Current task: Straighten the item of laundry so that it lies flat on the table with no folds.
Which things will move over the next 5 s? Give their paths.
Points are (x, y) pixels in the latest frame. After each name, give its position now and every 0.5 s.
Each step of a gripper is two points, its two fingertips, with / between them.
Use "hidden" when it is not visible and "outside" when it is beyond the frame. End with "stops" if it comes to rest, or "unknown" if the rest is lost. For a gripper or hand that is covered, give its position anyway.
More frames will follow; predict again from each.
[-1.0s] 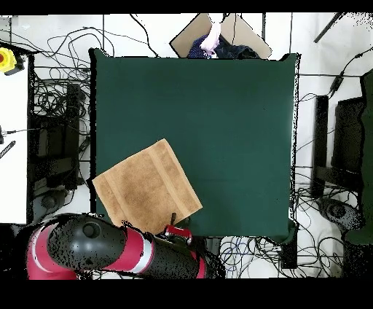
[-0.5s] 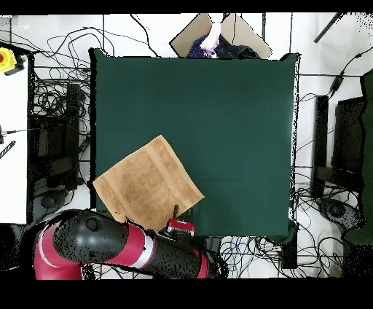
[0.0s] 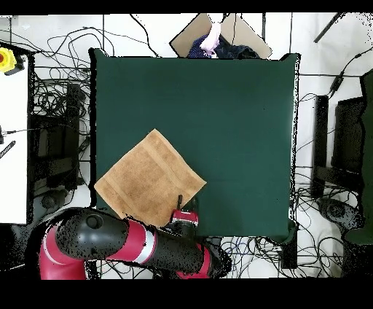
gripper: (182, 197)/(192, 198) (184, 193)/(194, 194) (185, 193)/(194, 194) (185, 193)/(194, 194) (185, 193)/(194, 194) (186, 193)/(195, 195) (186, 192)/(195, 195) (186, 192)/(195, 196) (187, 193)/(195, 197) (191, 213)/(199, 218) (190, 230)/(198, 236)

